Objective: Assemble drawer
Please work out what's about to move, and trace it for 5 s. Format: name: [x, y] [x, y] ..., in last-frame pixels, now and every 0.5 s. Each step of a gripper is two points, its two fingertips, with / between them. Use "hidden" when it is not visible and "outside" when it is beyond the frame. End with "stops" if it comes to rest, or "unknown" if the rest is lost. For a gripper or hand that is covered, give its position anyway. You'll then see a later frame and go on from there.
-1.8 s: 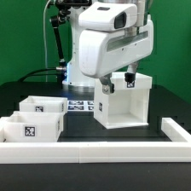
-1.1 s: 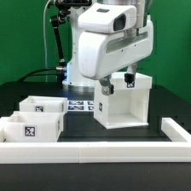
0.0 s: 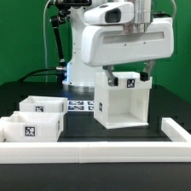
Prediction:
white drawer housing: [122, 100] [122, 100] [122, 100] [122, 100] [122, 100] [123, 100] [123, 100] [119, 101] [122, 107] [125, 113] [126, 115]
gripper: [118, 82]/[143, 78] [126, 65]/[149, 62] [125, 68]/[148, 65] [127, 76]/[149, 74] [132, 82]/[152, 79] [141, 80]/[143, 80] [141, 80]/[143, 80] [136, 81]/[138, 81] [141, 86]/[143, 86] [147, 92]/[149, 92] [149, 93]/[151, 93]

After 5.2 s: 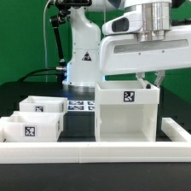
white drawer housing: [127, 115] [129, 114] [129, 112] [136, 111] [144, 112] [152, 114] [155, 115] [157, 116] stops
gripper: [150, 93]/[152, 93] [156, 94]/[158, 94] [153, 95]/[155, 95] [157, 93]/[158, 93] [158, 96]/[159, 96] [163, 99]/[164, 99] [168, 103]/[169, 103] [163, 100]/[176, 104] [149, 79]/[177, 79] [145, 76]/[176, 74] [123, 81]/[157, 77]

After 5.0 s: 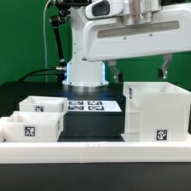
white drawer with knob: [34, 128] [34, 128] [34, 128] [34, 128] [34, 128] [34, 128] [34, 128] [34, 128] [35, 127] [41, 122] [53, 114]
gripper: [123, 81]/[157, 77] [111, 82]/[145, 78] [70, 91]/[103, 88] [65, 94]/[98, 91] [47, 112]/[79, 109] [42, 125]/[73, 123] [42, 131]/[71, 129] [45, 131]/[71, 129] [57, 130]/[62, 130] [64, 121]/[66, 121] [71, 113]/[73, 112]

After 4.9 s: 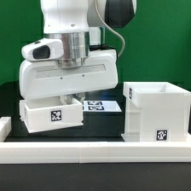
white drawer with knob: [51, 113] [60, 116] [66, 118] [72, 119] [84, 122] [89, 127] [101, 131] [104, 133] [106, 135] [109, 136] [110, 136]
gripper: [71, 113]/[73, 112] [71, 113]/[73, 113] [72, 114]/[73, 114] [69, 115]/[70, 115] [77, 120]/[77, 119] [77, 123]/[77, 122] [90, 128]/[90, 127] [90, 128]/[90, 128] [93, 131]/[93, 130] stops

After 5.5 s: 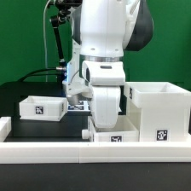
white drawer with knob: [112, 136] [114, 136] [116, 136] [123, 136] stops
gripper: [97, 132]/[97, 131] [99, 132]/[99, 131] [103, 132]/[102, 131] [108, 132]/[108, 131] [109, 133]/[108, 130] [110, 136]/[106, 126] [108, 120]/[106, 109] [91, 116]/[91, 105] [72, 133]/[72, 120] [93, 137]/[90, 124] [94, 138]/[90, 125]

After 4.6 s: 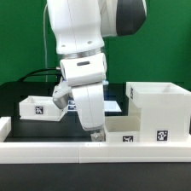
white drawer with knob: [124, 136] [126, 136] [131, 135] [134, 135] [144, 135] [153, 135] stops
gripper: [95, 138]/[92, 124] [96, 138]/[92, 125] [104, 137]/[99, 125] [112, 137]/[107, 125] [125, 137]/[119, 125] [128, 137]/[121, 123] [102, 133]/[99, 120] [76, 119]/[79, 109] [68, 110]/[73, 102] [62, 111]/[75, 102] [41, 103]/[64, 97]

